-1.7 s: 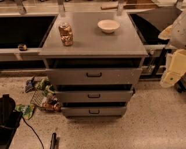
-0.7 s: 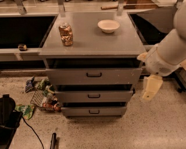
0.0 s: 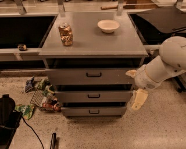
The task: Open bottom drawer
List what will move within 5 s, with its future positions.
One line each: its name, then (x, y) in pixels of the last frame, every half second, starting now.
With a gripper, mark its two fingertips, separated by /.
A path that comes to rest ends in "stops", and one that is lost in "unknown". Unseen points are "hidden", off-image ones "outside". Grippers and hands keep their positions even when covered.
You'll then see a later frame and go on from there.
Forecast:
robot gripper with yellow fingers: (126, 73)/(133, 109) (124, 78)/(132, 113) (122, 87)/(132, 120) (120, 96)/(131, 128) (117, 104)/(127, 133) (115, 104)/(125, 132) (111, 105)/(121, 131) (108, 107)/(117, 132) (106, 109)/(114, 132) (106, 106)/(112, 129) (105, 104)/(109, 127)

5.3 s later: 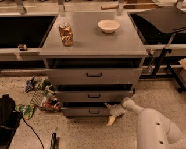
robot gripper with yellow fingers: (104, 103)/(107, 125) (103, 105)/(106, 125) (104, 112)/(105, 124) (105, 120)/(105, 123) (105, 121)/(106, 124) (107, 121)/(107, 124) (106, 121)/(107, 124) (105, 113)/(107, 127) (103, 104)/(108, 127) (99, 106)/(105, 127) (96, 110)/(102, 126)

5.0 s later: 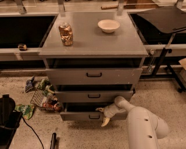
gray bottom drawer with black handle: (94, 112) (94, 112) (94, 114) (94, 115) (94, 117) (94, 117) (94, 117) (94, 118) (94, 118) (94, 118) (94, 120)
robot gripper with yellow fingers: (96, 110)/(102, 126) (95, 111)/(98, 122) (95, 114)/(98, 121) (96, 117)/(97, 122) (96, 121)/(98, 125) (96, 121)/(98, 126) (96, 122)/(98, 127) (98, 121)/(102, 133) (100, 121)/(106, 136) (101, 122)/(108, 138) (103, 125)/(105, 134)

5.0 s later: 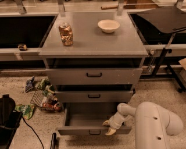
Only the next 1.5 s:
robot gripper with yellow fingers: (103, 125)/(105, 134) (104, 130)/(106, 135) (106, 131)/(108, 134) (108, 131)/(109, 133)

